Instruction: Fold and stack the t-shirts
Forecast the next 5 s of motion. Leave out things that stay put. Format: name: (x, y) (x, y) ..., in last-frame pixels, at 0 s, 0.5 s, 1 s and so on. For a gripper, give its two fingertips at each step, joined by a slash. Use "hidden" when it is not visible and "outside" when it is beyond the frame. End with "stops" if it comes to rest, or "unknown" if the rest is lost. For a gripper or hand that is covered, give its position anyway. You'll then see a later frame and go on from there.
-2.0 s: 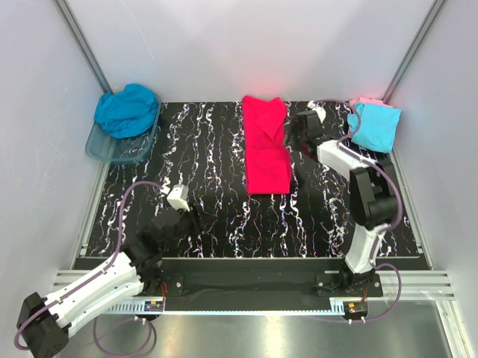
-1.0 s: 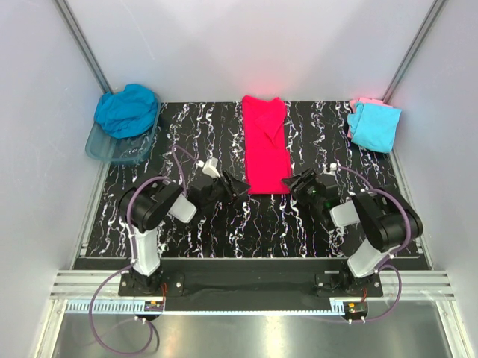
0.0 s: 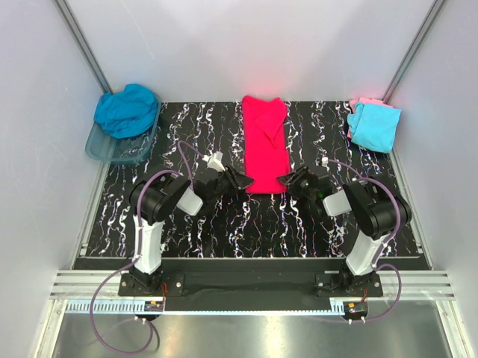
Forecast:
red t-shirt: (266, 145) (263, 159) (251, 178) (247, 174) (244, 164) (246, 159) (248, 154) (247, 148) stops
left gripper: (249, 184)/(254, 180) (247, 200)/(250, 197) (249, 220)/(252, 217) (238, 208)/(241, 205) (229, 179)/(232, 176) (231, 160)/(234, 157) (229, 148)/(233, 144) (224, 139)/(231, 131) (219, 158)/(228, 146) (215, 203)/(228, 187) (212, 227)/(227, 211)
right gripper: (282, 183)/(276, 178) (282, 201)/(279, 198) (283, 204)/(280, 201) (272, 196)/(269, 193) (262, 169)/(259, 166) (262, 149)/(259, 146) (261, 137)/(257, 132) (269, 125)/(260, 112) (265, 132)/(254, 120) (261, 136)/(249, 127) (261, 135)/(249, 128)

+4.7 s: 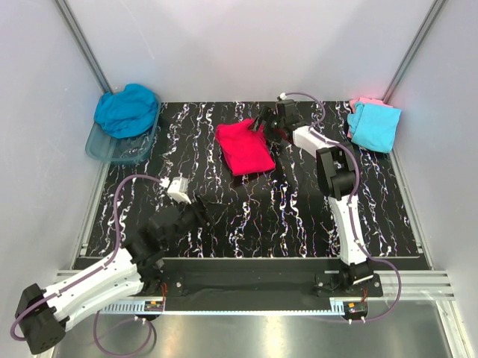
red t-shirt: (246, 148) (246, 148) (246, 148) (246, 148) (246, 148) (246, 149) (246, 150) (246, 147) (249, 145) (252, 143) (254, 142)
left gripper: (211, 225)/(226, 207) (213, 230)/(228, 214) (215, 232)/(230, 216) (216, 233)/(230, 216) (216, 233)/(229, 216) (214, 233)/(226, 217) stops
right gripper: (261, 135)/(250, 128) (260, 134)/(247, 128) (259, 131)/(248, 124) (257, 131)/(244, 124) (253, 132)/(238, 126) (251, 135)/(240, 130) (250, 137)/(245, 134) (254, 128)/(250, 125) (262, 126)/(258, 122) (266, 125)/(263, 122) (264, 133)/(255, 127)

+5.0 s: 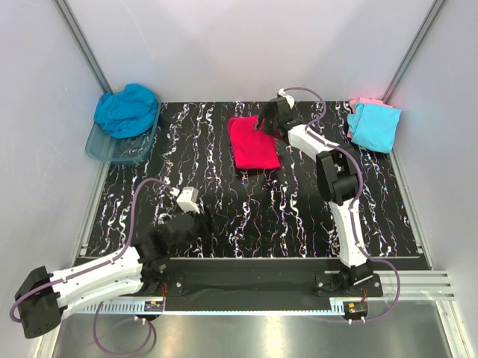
red t-shirt: (254, 142) (254, 142) (254, 142) (254, 142) (254, 142) (254, 142) (258, 136) (255, 133) (252, 132) stops
left gripper: (213, 234)/(225, 219) (213, 224)/(220, 207) (221, 186)/(228, 173) (229, 148)/(236, 139) (236, 129)/(242, 124) (241, 127)/(245, 123) (257, 116)/(261, 113) (242, 116)/(246, 113) (242, 114)/(226, 101) (227, 113)/(207, 92) (203, 113)/(187, 87)
right gripper: (264, 133)/(255, 128) (275, 129)/(266, 119) (280, 150)/(272, 140) (286, 172)/(278, 160) (288, 181)/(280, 169) (288, 181)/(280, 169) (288, 181)/(279, 169) (287, 180)/(278, 169) (287, 180)/(278, 168) (285, 179)/(276, 167) (283, 177)/(274, 166)

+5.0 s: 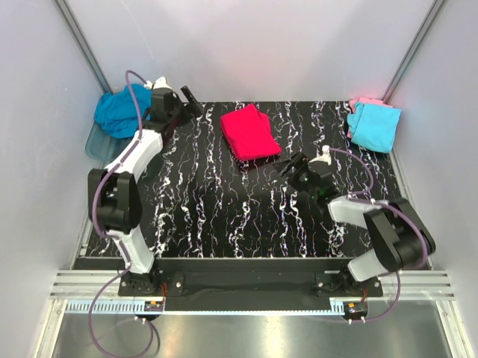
red t-shirt: (249, 133) (249, 133) (247, 132) (296, 153) (338, 170) (367, 179) (383, 184) (384, 179) stops
left gripper: (202, 113)/(185, 87) (199, 154)/(198, 132) (192, 189)/(202, 170) (189, 191)/(199, 171) (187, 191)/(197, 169) (187, 189)/(198, 166) (188, 188)/(199, 165) (181, 190)/(192, 165) (174, 192)/(185, 166) (180, 197)/(190, 173) (196, 204)/(203, 185)
right gripper: (282, 177)/(273, 166) (264, 166)/(255, 154) (252, 156)/(246, 150) (292, 175)/(287, 170) (328, 191)/(325, 187) (356, 202)/(353, 197) (372, 205)/(369, 201) (373, 197)/(370, 193) (377, 194)/(374, 183) (353, 195)/(349, 179) (306, 195)/(299, 183)

